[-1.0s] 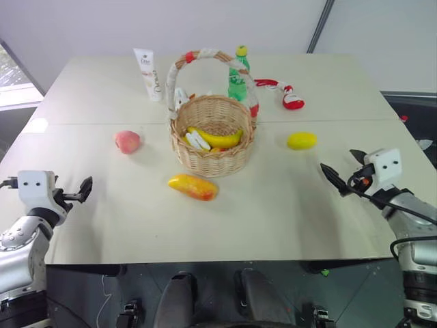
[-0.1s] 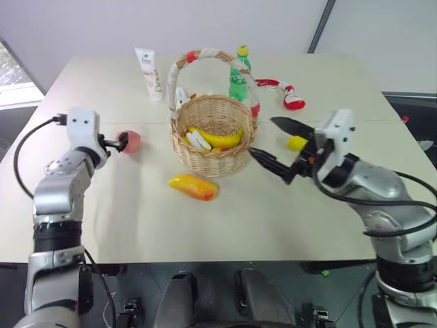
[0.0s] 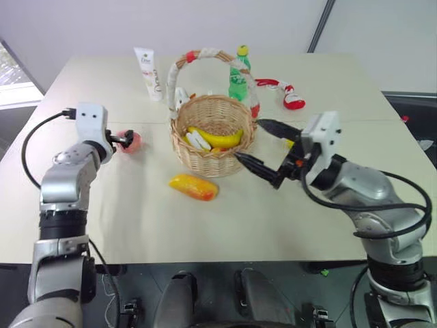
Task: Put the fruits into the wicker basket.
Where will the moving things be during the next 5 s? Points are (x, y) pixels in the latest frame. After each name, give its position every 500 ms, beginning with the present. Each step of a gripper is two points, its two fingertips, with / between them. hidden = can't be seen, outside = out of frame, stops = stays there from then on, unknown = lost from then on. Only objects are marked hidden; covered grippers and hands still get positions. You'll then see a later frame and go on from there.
pink peach: (128, 141) (130, 141) (137, 126) (175, 126) (213, 125) (221, 125) stops
left gripper: (109, 131)/(132, 131) (123, 140)/(143, 144) (126, 122)/(155, 131) (137, 128)/(158, 148) (149, 133)/(161, 165) (175, 162)/(176, 195) (187, 177)/(184, 204) (182, 171)/(183, 189) (182, 165)/(182, 188) (192, 176)/(187, 207) (185, 179)/(186, 197)
right gripper: (234, 153)/(255, 121) (218, 164)/(238, 133) (220, 161)/(240, 129) (221, 161)/(242, 131) (222, 162)/(243, 132) (227, 177)/(244, 146) (236, 196)/(249, 163) (236, 198)/(248, 164) (235, 197)/(248, 163) (236, 197)/(249, 163) (234, 194)/(247, 160)

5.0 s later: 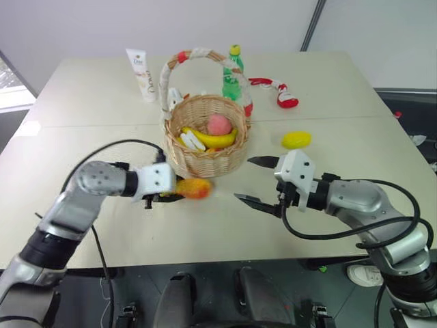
pink peach: (221, 125) (221, 125) (221, 124) (217, 124) (217, 124) (217, 124) (217, 124) (217, 124) (218, 123) (277, 111) (361, 119)
red and yellow mango: (186, 188) (190, 114) (215, 135) (213, 135) (216, 136) (216, 136) (218, 134) (219, 133) (222, 130) (280, 122) (348, 122)
yellow lemon-like fruit: (300, 141) (300, 141) (300, 141) (296, 140) (296, 135) (209, 114) (193, 139) (189, 139) (192, 131) (251, 109) (325, 103)
wicker basket: (212, 126) (212, 126) (212, 126) (208, 126) (208, 126) (208, 126) (208, 126) (208, 126) (209, 122) (278, 108) (349, 112)
left gripper: (185, 179)/(186, 197) (180, 111)/(193, 127) (201, 105)/(218, 133) (214, 142)/(227, 173) (202, 138)/(218, 166) (163, 124)/(183, 146) (166, 126)/(189, 147) (176, 126)/(197, 148) (179, 124)/(201, 144) (187, 123)/(209, 144) (192, 124)/(212, 144)
right gripper: (234, 194)/(247, 160) (232, 191)/(245, 156) (285, 159)/(300, 130) (292, 152)/(298, 122) (290, 143)/(295, 127) (204, 126)/(215, 102) (193, 128)/(214, 93) (240, 113)/(268, 97) (244, 109)/(253, 109) (314, 104)/(323, 102) (371, 126)/(385, 119)

